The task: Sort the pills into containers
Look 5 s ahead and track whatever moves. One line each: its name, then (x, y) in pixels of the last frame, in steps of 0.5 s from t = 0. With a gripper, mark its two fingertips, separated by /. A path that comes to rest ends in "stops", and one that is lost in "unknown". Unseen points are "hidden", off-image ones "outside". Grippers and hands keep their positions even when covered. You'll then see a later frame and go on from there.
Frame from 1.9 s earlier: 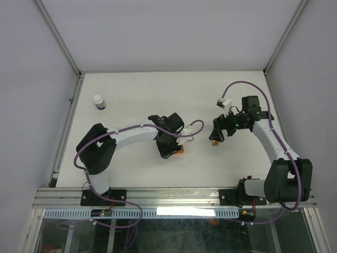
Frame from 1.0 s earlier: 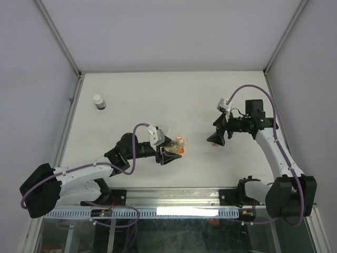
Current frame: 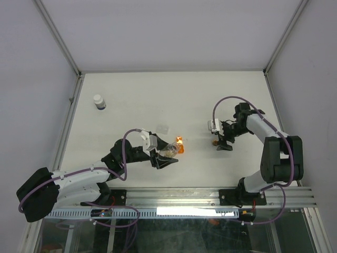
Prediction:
clear glass pill bottle: (169, 150) (168, 151) (167, 152) (166, 152) (171, 151) (181, 145) (186, 144) (186, 143) (186, 143) (186, 141) (183, 136)
orange-topped bottle cap: (215, 143) (215, 143) (215, 143) (215, 143) (206, 121) (198, 126) (195, 133) (195, 136) (195, 137) (194, 135) (189, 129)
robot's left gripper: (177, 149)/(178, 159) (175, 150)/(177, 160) (174, 150)/(176, 160) (174, 150)/(175, 160) (178, 150)/(179, 160) (188, 145)/(189, 155) (193, 145)/(193, 155) (193, 144)/(193, 154) (193, 144)/(194, 154) (193, 142)/(195, 152) (188, 134)/(192, 142)
robot's right gripper: (217, 149)/(215, 135) (215, 148)/(213, 137) (215, 147)/(214, 139) (214, 146)/(213, 140) (205, 125)/(206, 118) (199, 131)/(198, 123) (195, 139)/(193, 131) (195, 141)/(193, 133) (195, 142)/(193, 134) (194, 141)/(192, 133) (188, 132)/(190, 127)

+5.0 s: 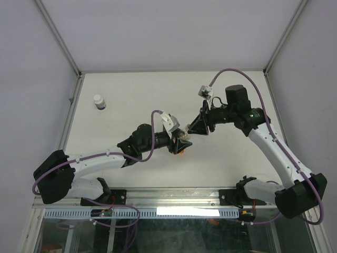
clear glass pill bottle: (183, 135) (182, 134) (181, 145) (184, 151) (186, 151) (186, 151) (185, 149) (183, 144) (181, 137) (181, 142) (183, 148)
orange-topped bottle cap: (189, 129) (186, 128) (186, 140) (189, 147) (192, 147) (192, 147) (191, 144) (188, 138) (184, 130) (186, 137) (188, 144)
robot's left gripper: (187, 133)/(192, 142) (184, 132)/(190, 140) (186, 147)/(188, 157) (190, 152)/(190, 161) (191, 152)/(192, 162) (191, 152)/(192, 162) (191, 152)/(191, 161) (184, 140)/(189, 148) (183, 136)/(189, 144) (187, 142)/(190, 151) (191, 150)/(190, 160)
robot's right gripper: (188, 132)/(190, 127) (190, 128)/(194, 119) (201, 147)/(197, 126) (198, 154)/(190, 136) (194, 153)/(188, 140) (193, 153)/(189, 143) (192, 152)/(189, 144) (184, 139)/(186, 134) (183, 140)/(186, 129) (197, 145)/(194, 127) (197, 153)/(189, 133)

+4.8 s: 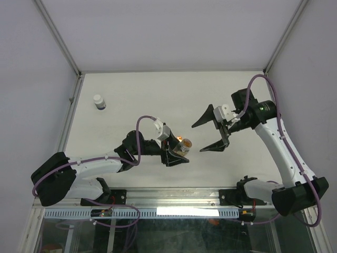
clear glass pill bottle: (182, 148) (186, 149) (185, 147) (184, 144) (182, 136) (180, 143) (183, 149) (182, 145) (181, 140) (177, 139) (172, 138)
orange-topped bottle cap: (187, 143) (191, 144) (190, 142) (189, 139) (185, 130) (184, 138) (187, 145) (186, 140) (185, 135) (180, 133) (174, 132)
robot's left gripper: (189, 149)/(189, 159) (193, 151)/(192, 161) (194, 151)/(193, 161) (191, 146)/(192, 155) (186, 136)/(190, 143) (184, 143)/(188, 151) (189, 151)/(190, 160) (190, 152)/(190, 161) (187, 144)/(190, 152) (184, 139)/(187, 147) (181, 140)/(184, 148)
robot's right gripper: (200, 150)/(192, 128) (194, 153)/(187, 137) (191, 151)/(187, 142) (188, 146)/(186, 138) (183, 135)/(184, 129) (193, 142)/(191, 124) (192, 155)/(185, 139) (188, 152)/(184, 143) (184, 143)/(183, 136) (197, 133)/(197, 117) (200, 144)/(200, 124)

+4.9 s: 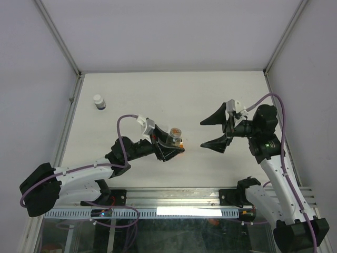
clear glass pill bottle: (174, 138) (162, 141) (163, 145) (184, 151) (190, 156) (191, 155) (192, 151) (193, 145) (194, 152) (196, 156) (197, 158)
orange-topped bottle cap: (176, 132) (163, 135) (165, 139) (189, 147) (196, 152) (197, 151) (197, 145) (196, 138) (199, 147) (201, 152) (202, 154)
robot's left gripper: (182, 140)/(184, 148) (170, 140)/(173, 149) (174, 147)/(176, 158) (191, 152)/(191, 162) (196, 157)/(196, 167) (197, 156)/(198, 165) (197, 152)/(199, 161) (195, 145)/(200, 152) (200, 153)/(202, 162) (201, 159)/(201, 169) (203, 160)/(203, 170)
robot's right gripper: (200, 144)/(200, 123) (201, 147)/(200, 127) (205, 152)/(203, 131) (200, 158)/(195, 138) (198, 159)/(194, 142) (197, 157)/(194, 145) (194, 151)/(194, 143) (191, 145)/(194, 134) (203, 161)/(200, 138) (200, 167)/(194, 146) (199, 169)/(193, 150)

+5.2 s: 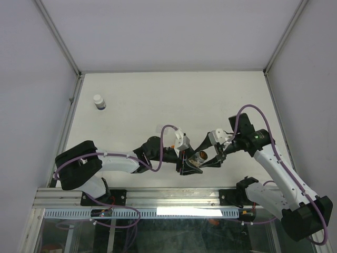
clear glass pill bottle: (197, 159) (197, 156) (201, 146) (220, 119) (233, 101) (236, 102) (240, 104) (240, 104) (240, 104) hidden (240, 104)
orange-topped bottle cap: (203, 155) (204, 151) (209, 140) hidden hidden hidden (242, 98) (242, 98) (242, 98) hidden (242, 98)
robot's left gripper: (203, 161)/(203, 171) (203, 157)/(203, 175) (185, 145)/(191, 163) (164, 135)/(177, 147) (162, 137)/(175, 149) (162, 139)/(175, 150) (167, 142)/(178, 156) (169, 146)/(179, 157) (161, 143)/(170, 145) (162, 145)/(169, 148) (164, 150)/(170, 152)
robot's right gripper: (198, 166)/(194, 153) (198, 162)/(195, 151) (203, 149)/(203, 140) (222, 112)/(229, 107) (230, 98)/(238, 96) (233, 101)/(244, 99) (229, 95)/(244, 90) (200, 142)/(200, 127) (195, 140)/(197, 127) (193, 136)/(197, 125) (189, 140)/(192, 130)

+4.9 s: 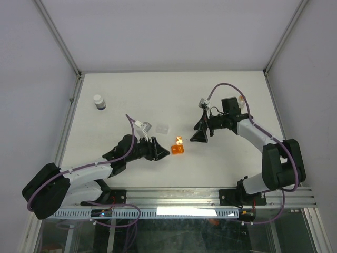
robot's left gripper: (164, 151)/(169, 152) (163, 151)/(169, 152) (165, 152)/(171, 153) (168, 149)/(174, 150) (168, 149)/(174, 150) (170, 148)/(174, 148) stops
robot's right gripper: (190, 139)/(193, 129) (184, 139)/(188, 131) (183, 137)/(186, 130) (181, 138)/(185, 133) (178, 139)/(182, 135) (178, 140)/(181, 138) (177, 140)/(179, 139) (177, 141)/(179, 139) (178, 141)/(179, 139) (179, 142)/(180, 140) (179, 144)/(180, 141)

